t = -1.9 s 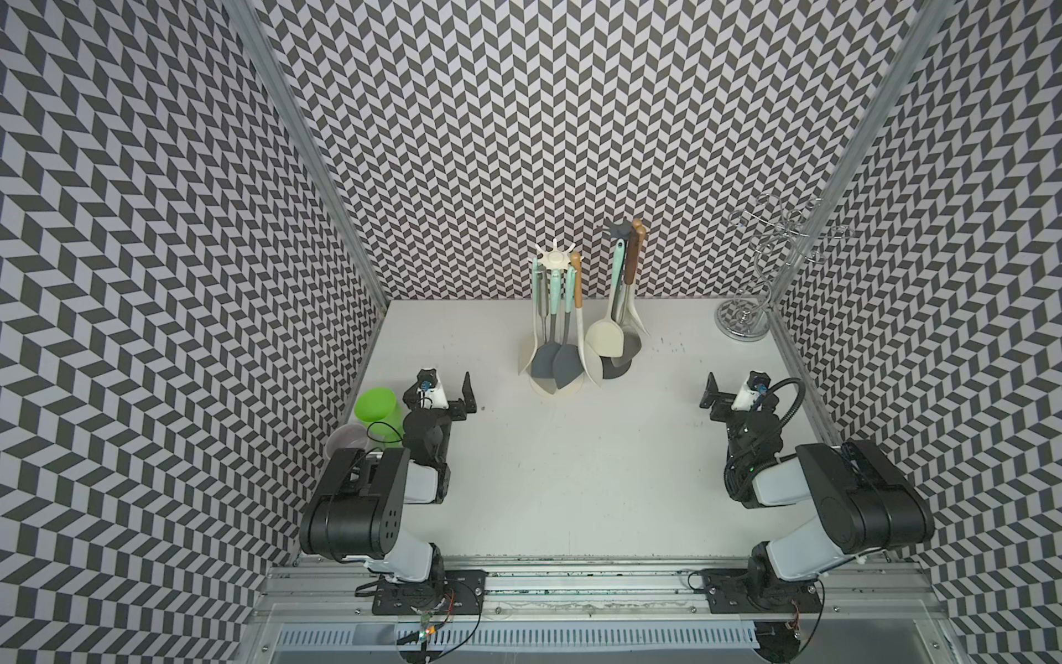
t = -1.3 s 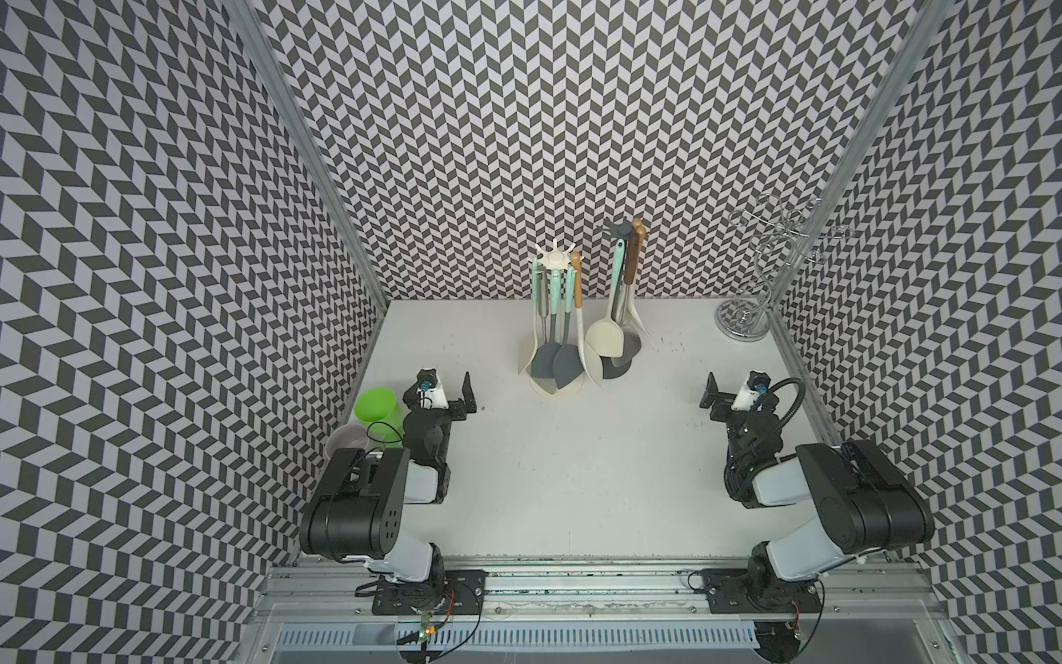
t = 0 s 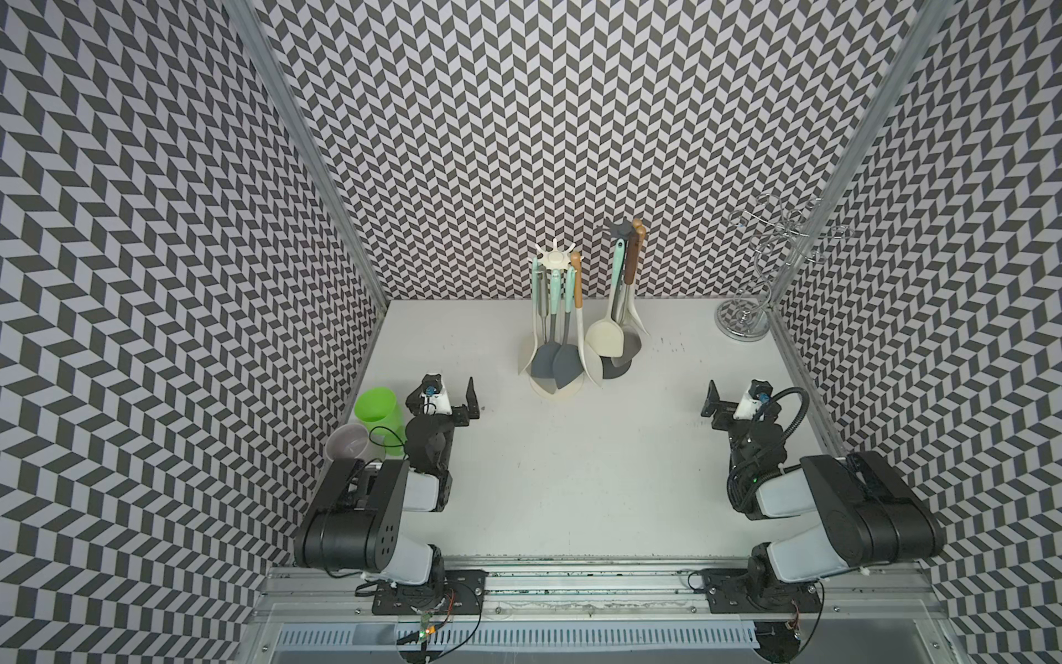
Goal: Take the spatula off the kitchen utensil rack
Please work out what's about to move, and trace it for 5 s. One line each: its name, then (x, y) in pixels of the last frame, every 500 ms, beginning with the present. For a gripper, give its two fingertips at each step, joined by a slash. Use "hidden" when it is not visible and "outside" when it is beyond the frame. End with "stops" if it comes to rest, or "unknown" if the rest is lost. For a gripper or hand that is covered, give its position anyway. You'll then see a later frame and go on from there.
robot's left gripper: (429, 380)/(471, 380) (413, 349)/(459, 343) (469, 366)/(502, 378) (475, 396)/(503, 407) (487, 405)/(511, 404) (527, 400)/(553, 406) (523, 394)/(551, 404) stops
robot's right gripper: (712, 382)/(757, 388) (737, 351)/(784, 360) (719, 370)/(754, 374) (700, 402)/(728, 409) (674, 411)/(699, 419) (633, 380)/(655, 376) (598, 337)/(616, 330) (571, 329)/(587, 319) (572, 317)/(587, 309) (569, 314)/(576, 311) (578, 310)/(585, 308)

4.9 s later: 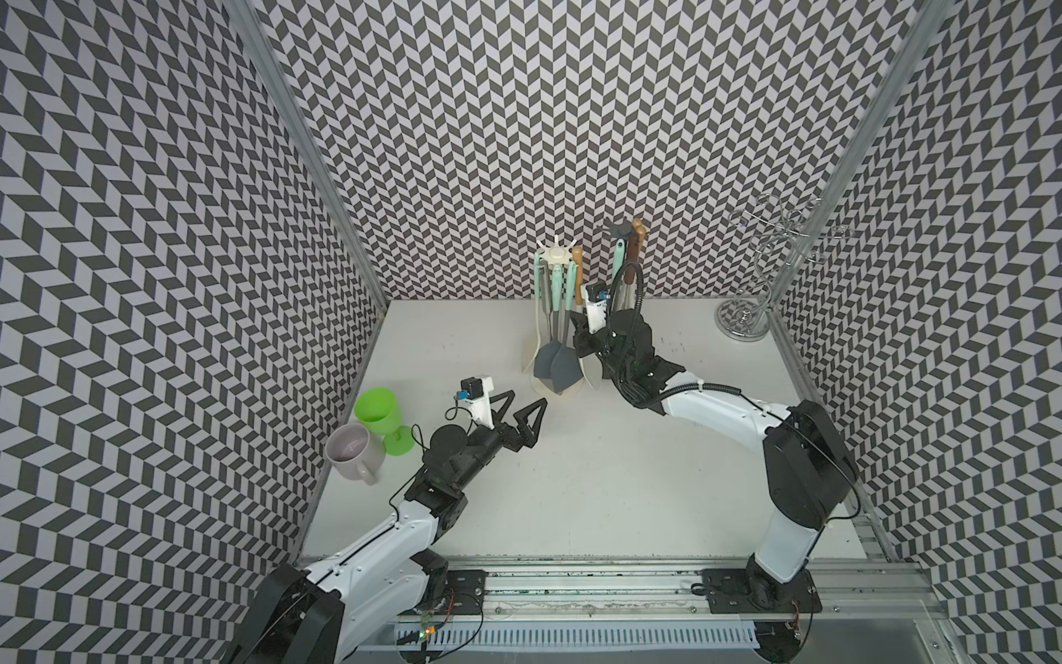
white spatula with wooden handle: (586, 322) (608, 334) (636, 356) (619, 401) (605, 428) (607, 433) (612, 434) (623, 424) (645, 404) (655, 403) (668, 394)
robot's left gripper: (515, 393)/(546, 402) (514, 393)/(545, 402) (514, 392)/(544, 403) (522, 394)/(549, 410) (533, 397)/(552, 411) (540, 403)/(543, 406) (539, 403)/(542, 406) (552, 405)/(557, 408) (588, 404)/(596, 409) (607, 415)/(616, 422) (614, 424)/(623, 432)
robot's right gripper: (574, 311)/(580, 308) (591, 303)/(599, 302) (626, 333)/(634, 330) (596, 396)/(602, 390) (581, 422)/(585, 416) (581, 424)/(585, 419) (564, 439)/(598, 403) (590, 419)/(626, 412) (624, 416)/(634, 447) (636, 399)/(635, 430) (641, 400)/(640, 406)

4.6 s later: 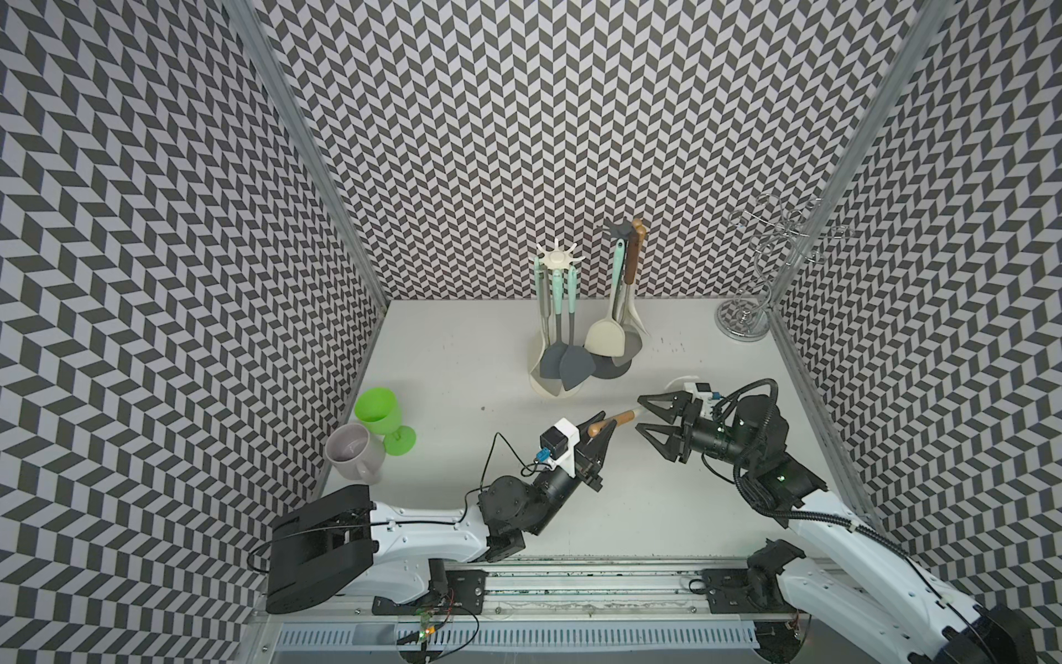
white spatula with wooden handle: (657, 403) (670, 392) (710, 364) (699, 345) (734, 369) (758, 387) (764, 398) (771, 408) stops
robot's left gripper: (607, 415)/(616, 422) (615, 426)/(623, 433) (610, 407)/(651, 445) (560, 400)/(600, 419) (547, 407)/(585, 422) (545, 409)/(582, 423) (544, 409)/(581, 423) (542, 409)/(579, 423) (542, 411)/(577, 428) stops
robot's right gripper: (639, 399)/(637, 426) (643, 396)/(642, 402) (671, 371)/(673, 375) (677, 367)/(683, 367) (746, 370)/(753, 370) (767, 417)/(775, 416) (772, 429)/(787, 426) (772, 427)/(789, 424) (750, 387)/(793, 390) (729, 360)/(772, 372) (715, 380)/(742, 401)

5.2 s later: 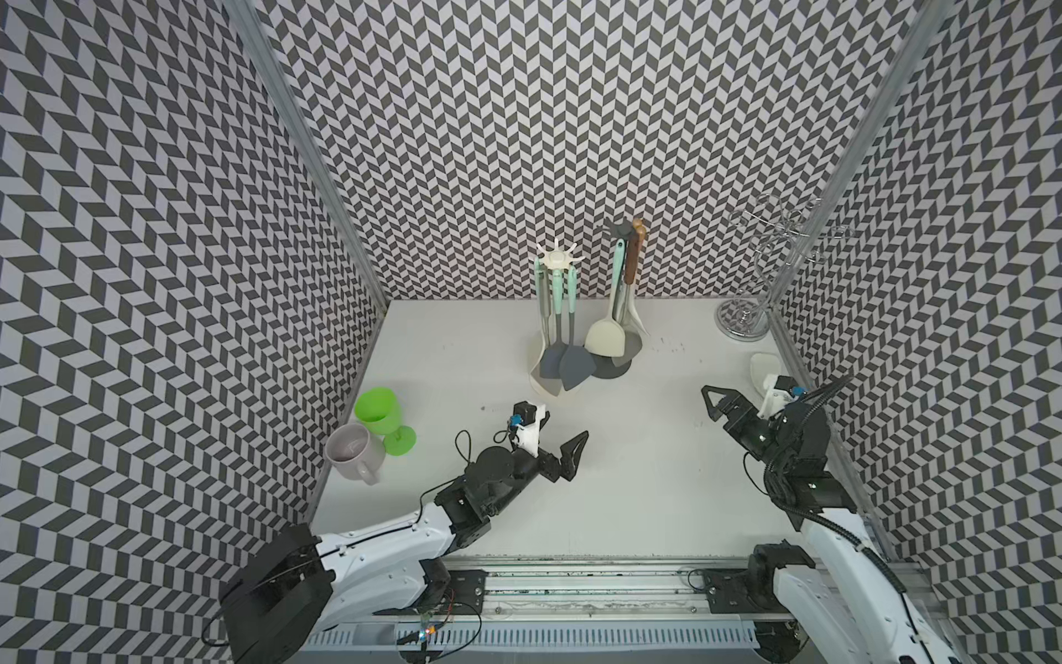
grey spatula with mint handle: (574, 344) (574, 344) (574, 344) (574, 344) (573, 343) (570, 342) (574, 342) (581, 342) (593, 335) (617, 372) (607, 422)
robot's left gripper: (551, 414)/(587, 434) (546, 402)/(582, 418) (509, 399)/(540, 403) (504, 400)/(531, 401) (504, 399)/(530, 400) (504, 399)/(529, 401) (504, 400)/(529, 402) (502, 399)/(527, 402) (501, 399)/(527, 403) (505, 400)/(531, 406) (522, 404)/(547, 417)
robot's right gripper: (704, 388)/(726, 410) (687, 400)/(702, 404) (623, 363)/(645, 352) (579, 327)/(596, 317) (560, 325)/(574, 316) (556, 320)/(564, 314) (564, 317)/(568, 314) (569, 318)/(573, 315) (586, 308)/(590, 305) (600, 346)/(605, 342) (585, 399)/(588, 394)

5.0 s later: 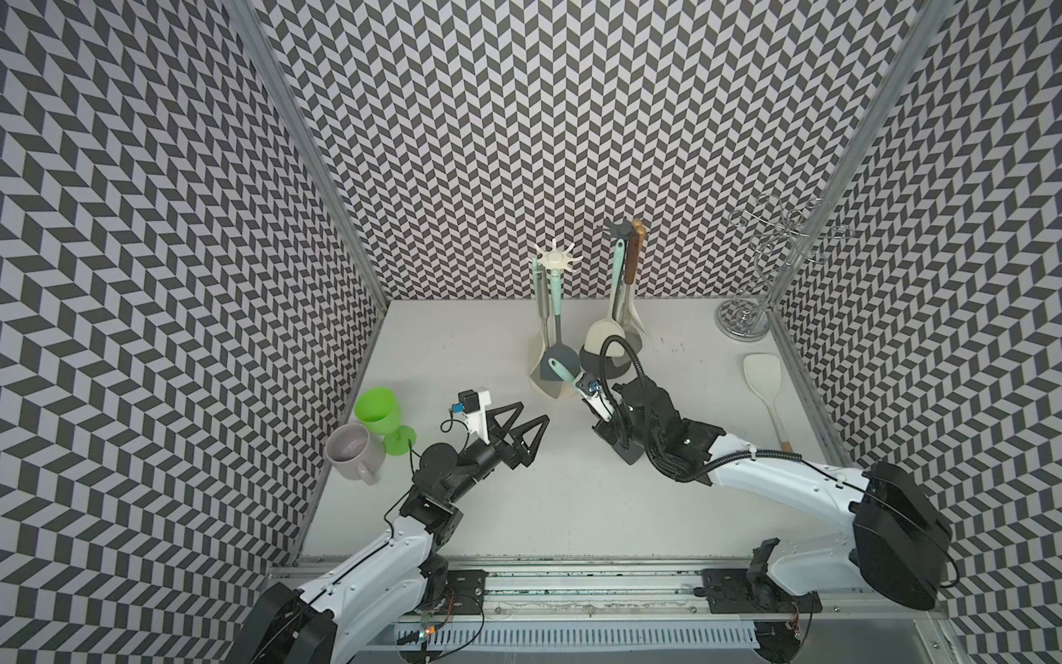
grey spatula with mint handle: (607, 422) (589, 437) (582, 433) (581, 432) (578, 427) (580, 426) (589, 428) (596, 431) (603, 421) (611, 407) (697, 367)
robot's left gripper: (522, 404)/(547, 417) (536, 409)/(554, 418) (545, 410)/(546, 411) (542, 407)/(544, 409) (533, 406)/(535, 408) (534, 409)/(537, 411) (542, 416)/(546, 419) (549, 422)/(552, 426) (549, 422)/(553, 425) (546, 419)/(568, 439) (545, 412)/(577, 439)
robot's right gripper: (585, 399)/(588, 394) (562, 426)/(564, 421) (559, 424)/(562, 419) (556, 429)/(566, 410) (556, 434)/(592, 401) (576, 438)/(600, 437) (580, 439)/(582, 463) (579, 427)/(574, 453) (578, 417)/(576, 424) (595, 400)/(594, 404) (682, 363)/(683, 365)

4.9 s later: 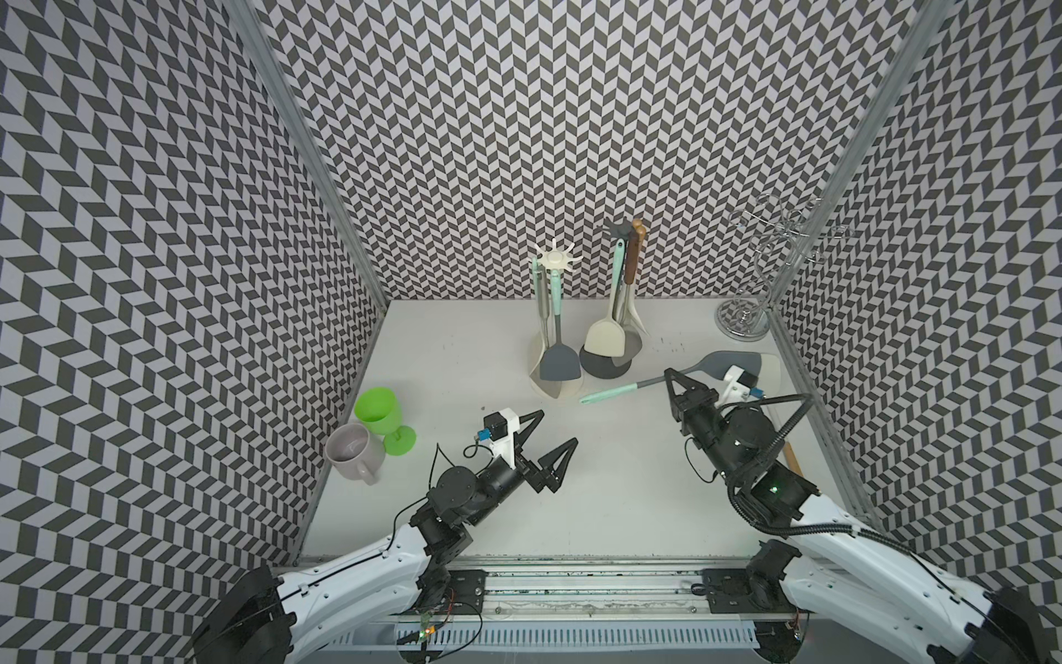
grey spatula with mint handle: (692, 373) (714, 356) (719, 393) (737, 407) (744, 416) stops
robot's left gripper: (545, 413)/(577, 441) (535, 404)/(566, 421) (528, 403)/(558, 414) (529, 406)/(557, 415) (528, 405)/(555, 414) (527, 405)/(555, 415) (527, 405)/(554, 415) (527, 404)/(554, 415) (520, 401)/(549, 414) (513, 398)/(542, 413) (520, 405)/(551, 416)
robot's right gripper: (668, 370)/(668, 373) (687, 374)/(692, 374) (723, 403)/(728, 403) (749, 416)/(754, 415) (753, 426)/(758, 425) (754, 428)/(758, 428) (744, 418)/(754, 418) (731, 404)/(756, 405) (719, 379)/(760, 383) (708, 369)/(745, 383) (681, 385)/(695, 398)

